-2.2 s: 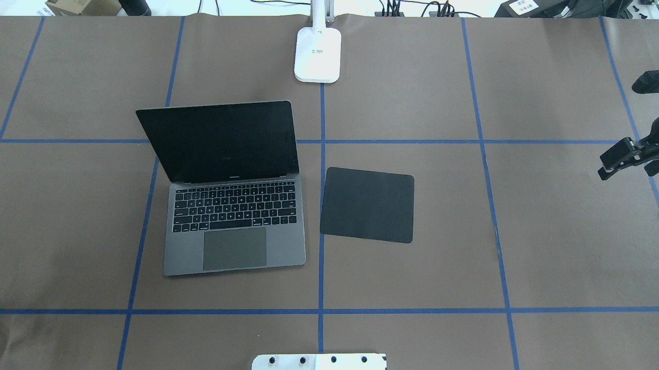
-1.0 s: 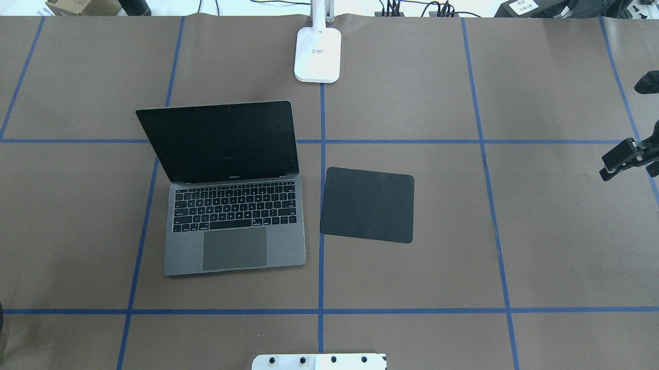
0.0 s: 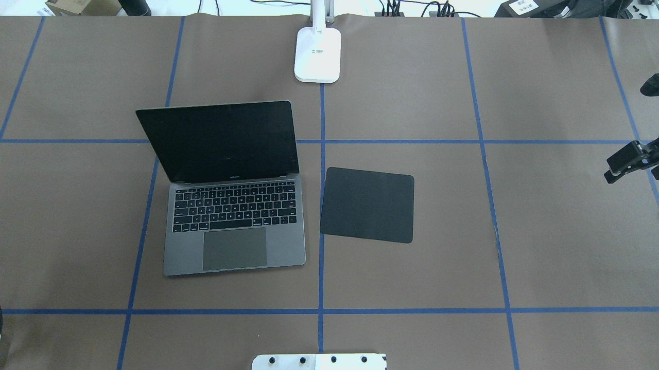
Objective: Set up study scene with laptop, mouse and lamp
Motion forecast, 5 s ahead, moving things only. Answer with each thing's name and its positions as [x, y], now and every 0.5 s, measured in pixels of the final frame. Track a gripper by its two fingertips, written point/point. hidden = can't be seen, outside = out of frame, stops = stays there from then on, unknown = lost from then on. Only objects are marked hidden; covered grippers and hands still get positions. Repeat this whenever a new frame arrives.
white computer mouse: hidden hidden hidden [29, 311] [68, 268] [93, 229] [146, 226] [207, 251] [246, 248] [300, 234] [351, 217]
robot's left gripper: outside outside/[13, 361] [10, 333]/[35, 338] [26, 300]/[53, 302] [56, 271]/[84, 271] [78, 232]/[106, 233] [131, 231]/[160, 230] [196, 257]/[226, 253] [247, 252]/[276, 247] [298, 238]/[326, 232] [339, 222]/[367, 216]

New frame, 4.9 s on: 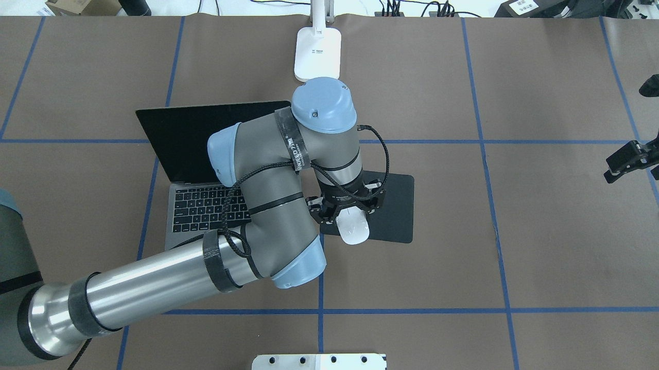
white computer mouse: [350, 218] [354, 211] [359, 205] [360, 202] stops
robot's left gripper: [335, 224]/[363, 218] [349, 212]/[375, 205] [347, 209]/[372, 203] [348, 208]/[372, 201] [350, 208]/[375, 202] [347, 212]/[382, 203] [349, 211]/[387, 202] [322, 217]/[362, 209] [250, 214]/[293, 209] [138, 189]/[183, 192] outside/[38, 142]
robot's right gripper: [609, 179]/[653, 176] [609, 179]/[653, 176] [609, 179]/[653, 176] [608, 178]/[652, 175] [608, 178]/[652, 174] [608, 177]/[652, 174] [609, 176]/[654, 172] [622, 161]/outside [632, 156]/outside outside outside

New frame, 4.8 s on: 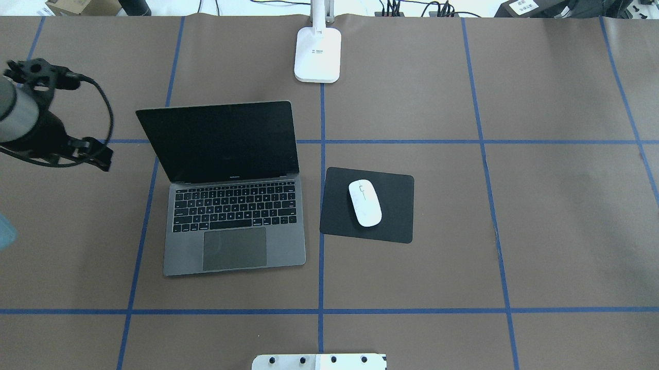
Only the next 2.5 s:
robot's left gripper: [52, 155]/[99, 162] outside outside outside outside outside

